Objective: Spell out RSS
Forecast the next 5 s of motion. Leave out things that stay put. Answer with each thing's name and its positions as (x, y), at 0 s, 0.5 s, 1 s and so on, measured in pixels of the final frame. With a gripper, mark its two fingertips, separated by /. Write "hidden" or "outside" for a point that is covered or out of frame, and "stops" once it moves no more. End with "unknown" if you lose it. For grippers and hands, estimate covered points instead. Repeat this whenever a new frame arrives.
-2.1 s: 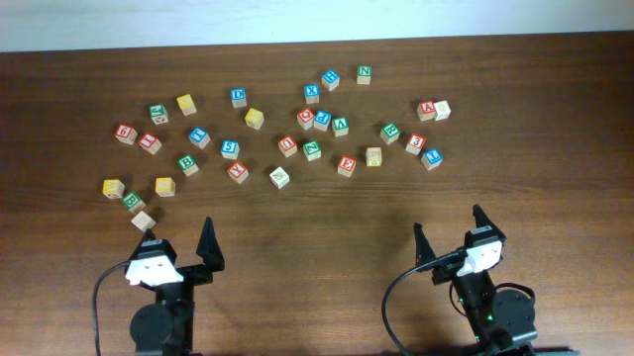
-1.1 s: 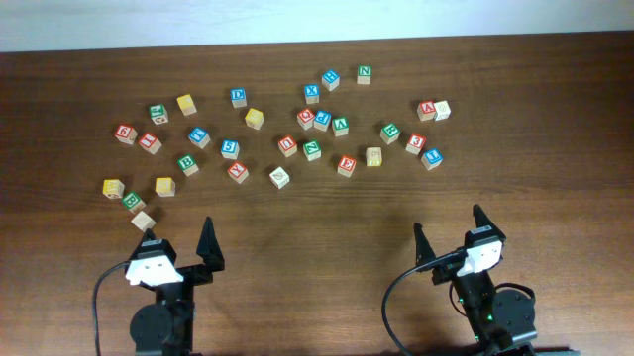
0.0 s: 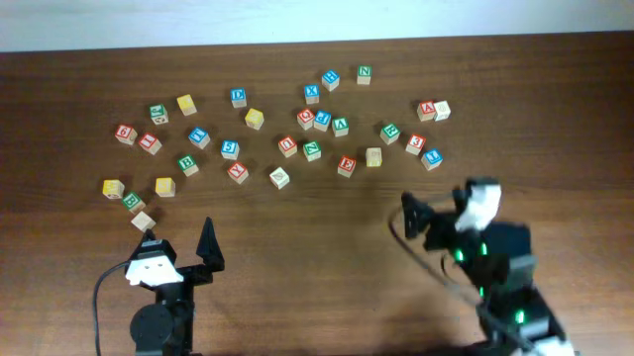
robot's right gripper: (407, 200)/(450, 196) (364, 102)/(406, 101) (368, 113)/(403, 129) (371, 123)/(395, 135) (378, 126)/(392, 134) (383, 121)/(389, 124) (362, 113)/(366, 113) (317, 148)/(321, 147) (302, 214)/(305, 213) (293, 207)/(295, 207) (294, 212)/(297, 211)

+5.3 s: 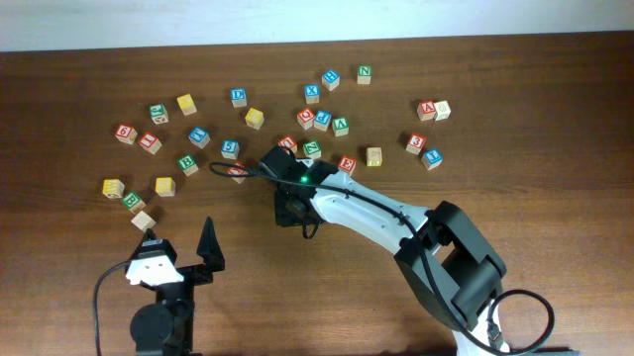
robot's left gripper: (153, 231)/(205, 222) (153, 231)/(205, 222) (153, 231)/(205, 222) (153, 231)/(205, 222) (153, 231)/(205, 222) (182, 237)/(231, 237) (126, 208)/(183, 193) (110, 207)/(162, 186) (119, 181)/(168, 176) (151, 184)/(188, 186) (161, 188)/(173, 188)
robot's right gripper: (289, 215)/(305, 213) (295, 214)/(310, 212) (297, 177)/(346, 169) (480, 156)/(541, 166) (434, 183)/(479, 158) stops

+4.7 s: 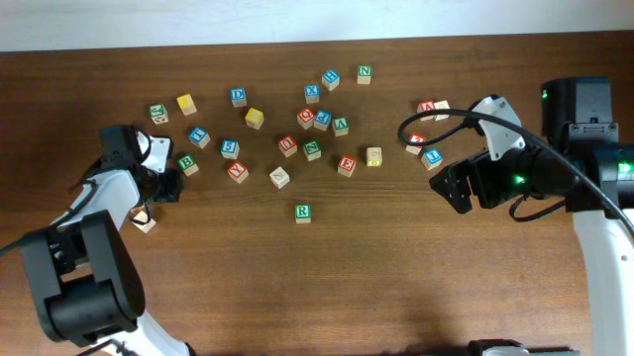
robot's left gripper: (159, 187)/(180, 188) (163, 188)/(171, 188) (154, 149)/(164, 149) (304, 181)/(313, 181) (320, 206)/(328, 206) (317, 212)/(325, 212) (314, 211)/(327, 211) (314, 210)/(329, 210) (314, 204)/(331, 205) (325, 170)/(325, 170) (263, 198)/(263, 198)

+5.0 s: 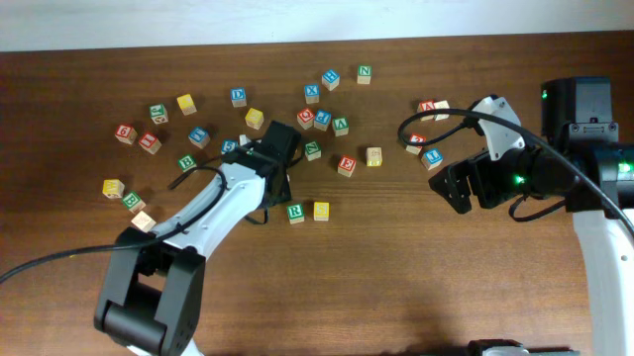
green R block: (295, 214) (296, 214) (299, 213) (303, 213) (309, 214) stops
robot's left gripper: (261, 196)/(261, 196) (278, 214)/(278, 214) (287, 210)/(287, 210) (290, 206)/(290, 206) (297, 212)/(297, 212) (277, 186)/(279, 186) (205, 162)/(258, 165) (243, 104)/(281, 80) (246, 128)/(276, 99) (257, 123)/(272, 106) (261, 120)/(267, 114)

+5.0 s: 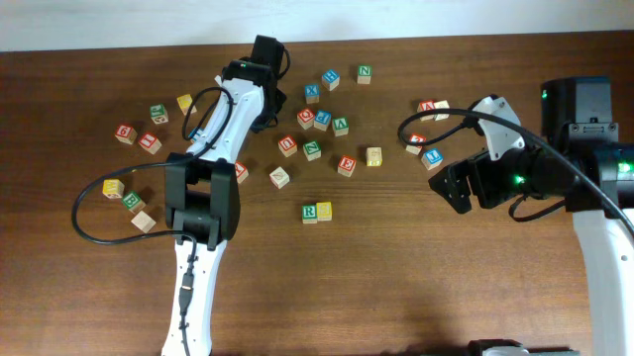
robot's left gripper: (261, 120)/(266, 114) (254, 113)/(261, 109) (336, 143)/(344, 144) (313, 174)/(321, 175) (334, 197)/(342, 197) (344, 208)/(352, 207) (344, 208)/(351, 207) (340, 210)/(348, 210) (341, 211)/(348, 211) stops

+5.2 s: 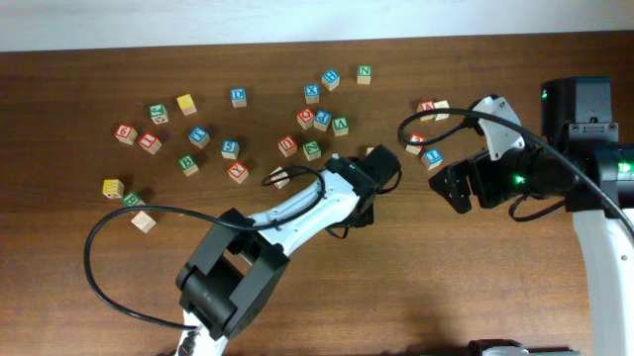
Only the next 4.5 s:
robot's left gripper: (336, 218)/(351, 218) (341, 214)/(341, 214) (274, 201)/(274, 201) (270, 193)/(270, 193) (282, 201)/(282, 201) (290, 200)/(290, 200) (294, 204)/(294, 204) stops
robot's right gripper: (433, 183)/(478, 158) (433, 183)/(478, 158) (429, 178)/(473, 154) (389, 176)/(389, 176) (360, 205)/(361, 205) (356, 202)/(356, 202) (349, 210)/(349, 210) (350, 213)/(350, 213) stops

